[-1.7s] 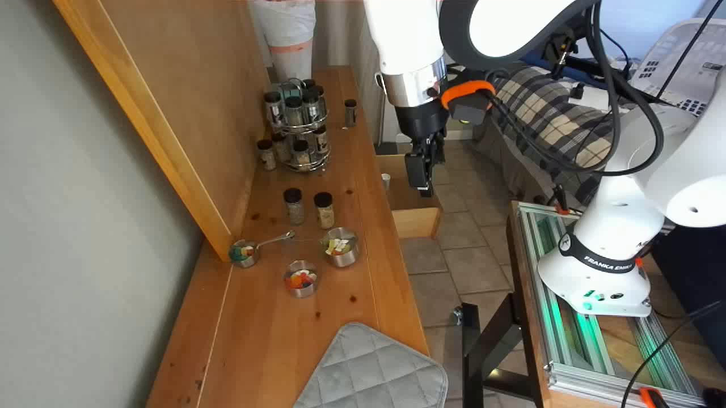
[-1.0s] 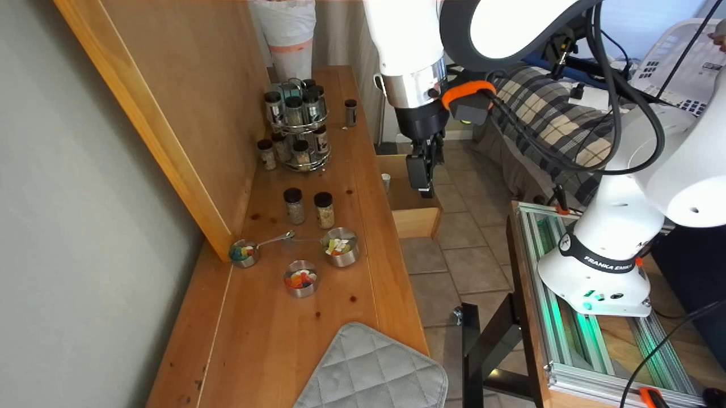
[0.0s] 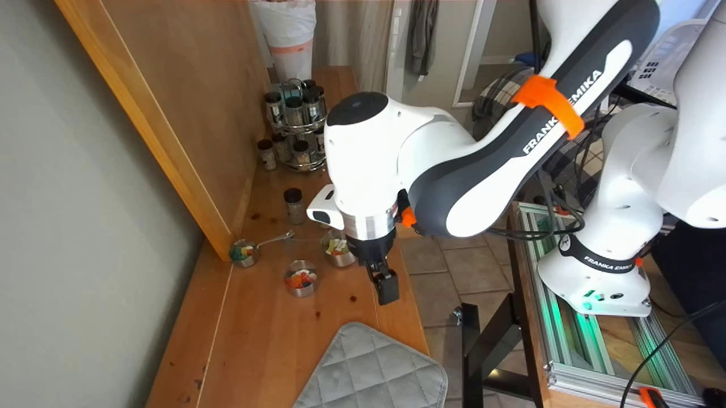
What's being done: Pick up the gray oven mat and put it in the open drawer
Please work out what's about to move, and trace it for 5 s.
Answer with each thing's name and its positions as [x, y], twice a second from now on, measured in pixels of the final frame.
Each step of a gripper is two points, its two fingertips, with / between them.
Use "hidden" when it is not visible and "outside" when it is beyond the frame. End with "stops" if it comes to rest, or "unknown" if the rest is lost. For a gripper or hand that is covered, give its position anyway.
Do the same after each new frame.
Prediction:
gray quilted oven mat: [370, 394] [370, 394] [370, 394] [369, 395] [368, 395] [368, 395] [364, 396] [354, 388] [345, 330] [337, 282] [331, 255]
gripper: [365, 266]/[383, 302] [332, 294]/[361, 322] [330, 298]/[361, 325] [334, 315]/[365, 343] [336, 327]/[363, 353] [344, 345]/[357, 357] [347, 355]/[349, 357] [342, 339]/[346, 342] [357, 282]/[360, 285] [360, 239]/[363, 242] [359, 232]/[362, 236]

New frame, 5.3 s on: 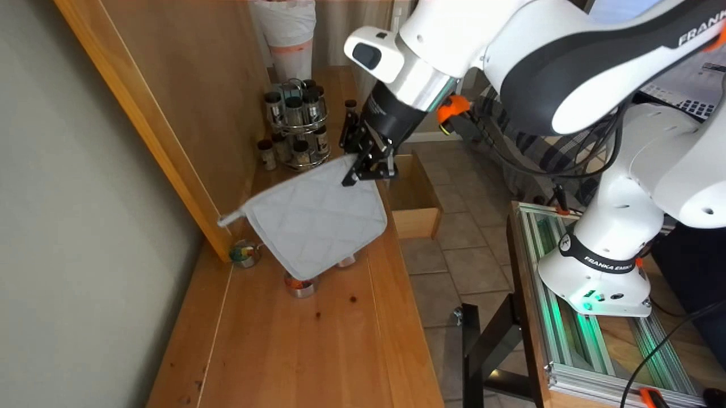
gray quilted oven mat: [319, 216] [357, 161] [396, 106] [427, 63] [432, 71] [437, 80] [438, 94] [438, 117] [431, 145] [421, 167] [414, 182]
gripper: [344, 178]/[346, 182] [348, 94]/[348, 97] [402, 46]/[401, 48] [458, 39]/[456, 42] [466, 51]/[464, 53] [466, 52]/[464, 54] [453, 77]/[451, 78] [453, 102]/[451, 103] [447, 132]/[445, 133] [432, 150]/[429, 151] [426, 158]/[424, 159]

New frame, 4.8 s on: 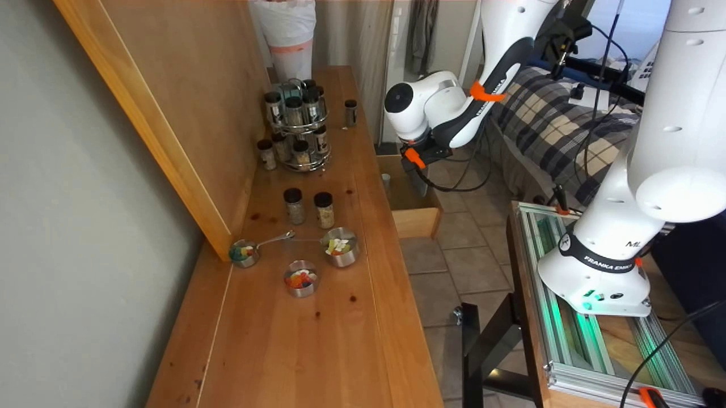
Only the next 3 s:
gray quilted oven mat: [416, 177] [411, 190] [405, 199] [402, 201] stops
gripper: [427, 155]/[424, 156] [428, 161]/[426, 162] [428, 167]/[421, 171] [423, 164]/[404, 175] [412, 151]/[388, 162] [416, 143]/[393, 160] [424, 135]/[405, 156]

